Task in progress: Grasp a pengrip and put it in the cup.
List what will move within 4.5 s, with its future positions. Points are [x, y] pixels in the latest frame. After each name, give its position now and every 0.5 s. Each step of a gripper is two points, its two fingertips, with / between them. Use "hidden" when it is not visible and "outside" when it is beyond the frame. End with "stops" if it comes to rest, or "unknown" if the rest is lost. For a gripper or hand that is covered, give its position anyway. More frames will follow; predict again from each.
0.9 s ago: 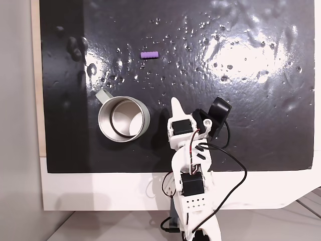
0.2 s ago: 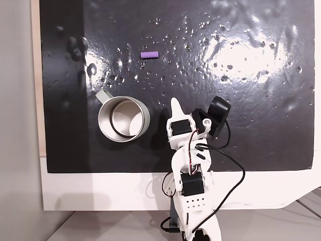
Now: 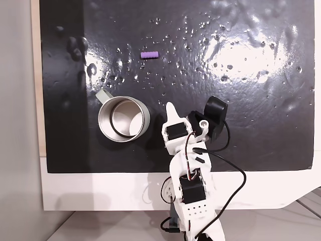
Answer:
gripper: [174, 103]/[174, 103] [156, 85]/[156, 78] [147, 63]/[152, 40] [154, 63]/[158, 44] [154, 60]/[157, 43] [154, 61]/[156, 48] [154, 59]/[154, 58] [155, 48]/[156, 46] [127, 96]/[126, 95] [128, 119]/[128, 118]

